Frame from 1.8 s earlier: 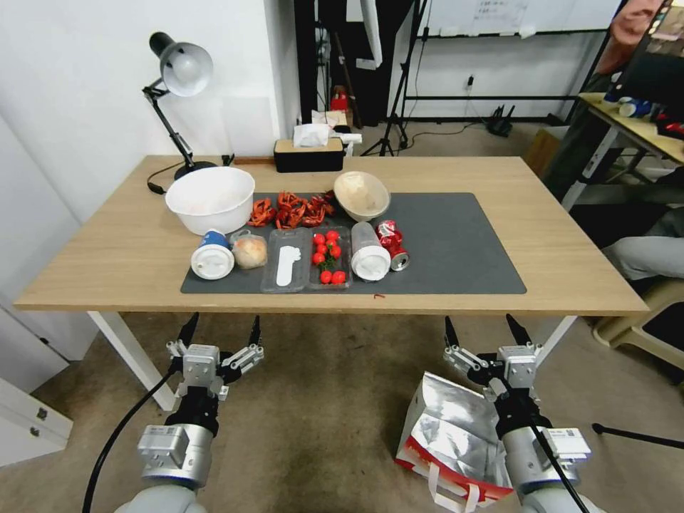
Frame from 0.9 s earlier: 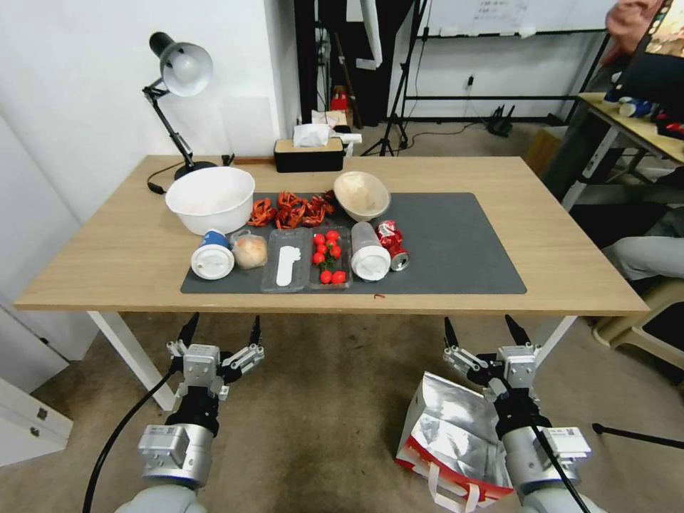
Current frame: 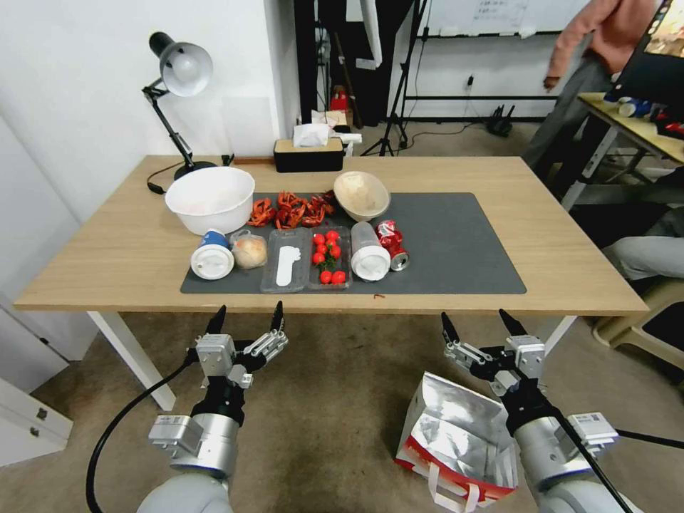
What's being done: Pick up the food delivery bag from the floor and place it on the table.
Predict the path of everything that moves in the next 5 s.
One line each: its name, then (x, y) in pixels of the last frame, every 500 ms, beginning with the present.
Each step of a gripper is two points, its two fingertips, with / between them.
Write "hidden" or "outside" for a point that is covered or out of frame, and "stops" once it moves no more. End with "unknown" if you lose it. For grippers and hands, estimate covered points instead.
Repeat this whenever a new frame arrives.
red and white food delivery bag: (457, 441) (457, 441) (459, 439) (461, 436) (463, 433) (465, 431) (467, 429) (468, 426) (470, 422) (473, 420) (475, 417)

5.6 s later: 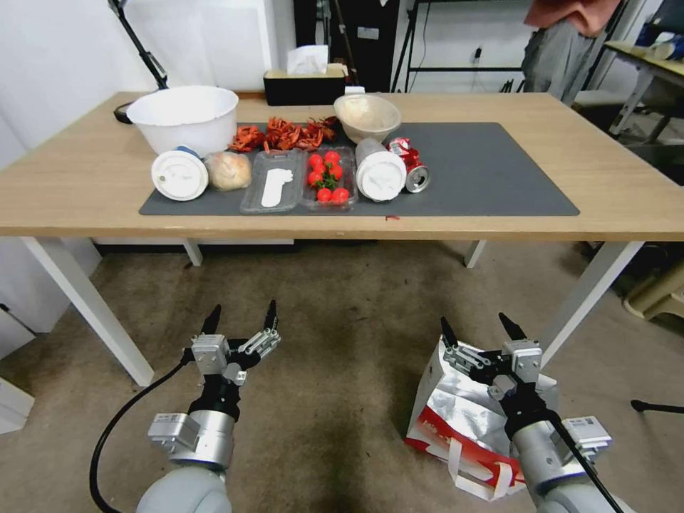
red and white food delivery bag: (479, 414) (481, 411) (484, 408) (488, 404) (491, 401) (495, 399) (499, 395) (503, 392) stops
robot's right gripper: (500, 315)/(444, 319) (500, 316)/(444, 320) (499, 318)/(443, 322) (500, 319)/(444, 323) (499, 319)/(443, 324) (499, 320)/(443, 325) (499, 321)/(443, 326) (499, 321)/(444, 326) (499, 323)/(443, 328) (518, 267)/(475, 290) (524, 293)/(508, 330)

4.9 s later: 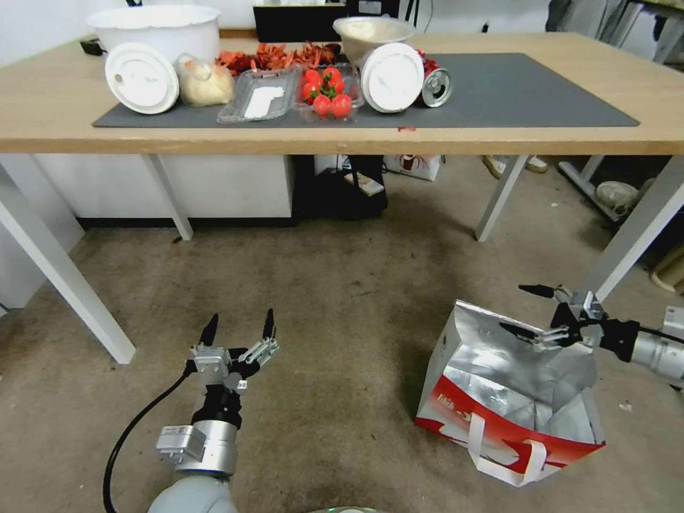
red and white food delivery bag: (507, 391) (507, 391) (507, 391) (507, 391) (507, 391) (507, 393) (509, 399) (510, 405) (507, 408) (497, 403) (489, 401)
robot's right gripper: (520, 288)/(501, 324) (527, 304)/(515, 339) (526, 312)/(513, 347) (517, 319)/(507, 352) (515, 323)/(507, 354) (516, 334)/(512, 349) (516, 346)/(516, 346) (510, 338)/(509, 338) (510, 327)/(510, 327) (497, 308)/(497, 308) (495, 298)/(495, 298)

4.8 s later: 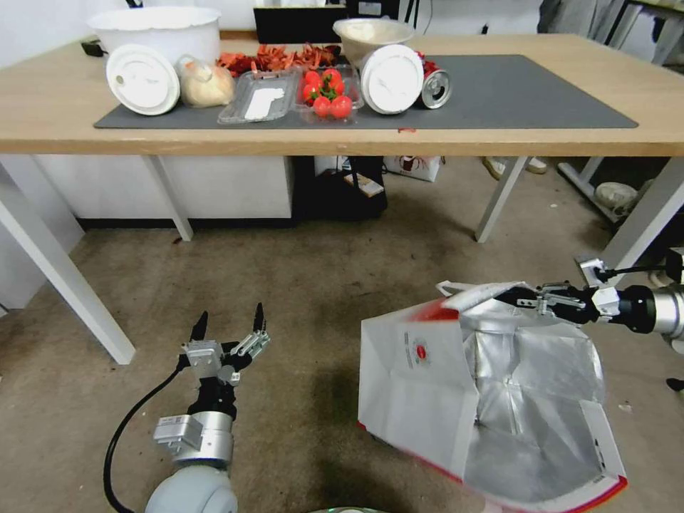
red and white food delivery bag: (489, 398) (488, 405) (486, 413) (483, 417) (480, 421) (478, 423) (478, 424) (478, 425) stops
robot's right gripper: (496, 296)/(496, 296) (493, 300)/(493, 300) (488, 310)/(488, 311) (482, 319)/(483, 319) (480, 322)/(480, 322) (479, 323)/(479, 323) (479, 325)/(480, 325) (480, 324)/(480, 325) (480, 326)/(480, 326) stops

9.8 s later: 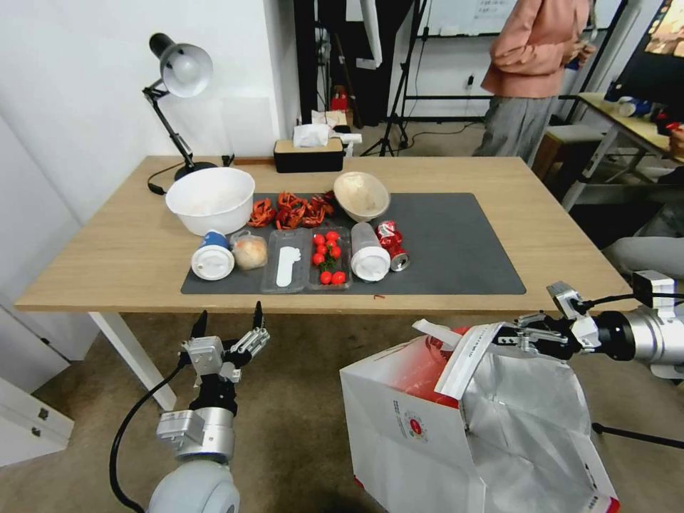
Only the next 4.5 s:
red and white food delivery bag: (476, 435) (476, 435) (476, 434) (476, 433) (471, 405) (443, 330) (448, 217) (479, 165) (503, 174) (505, 182)
robot's right gripper: (476, 336)/(476, 336) (476, 336)/(476, 336) (476, 337)/(476, 337) (477, 335)/(477, 335) (492, 291)/(492, 291) (499, 203)/(499, 203) (517, 111)/(517, 111) (560, 84)/(560, 84) (578, 140)/(578, 140) (577, 161)/(577, 161)

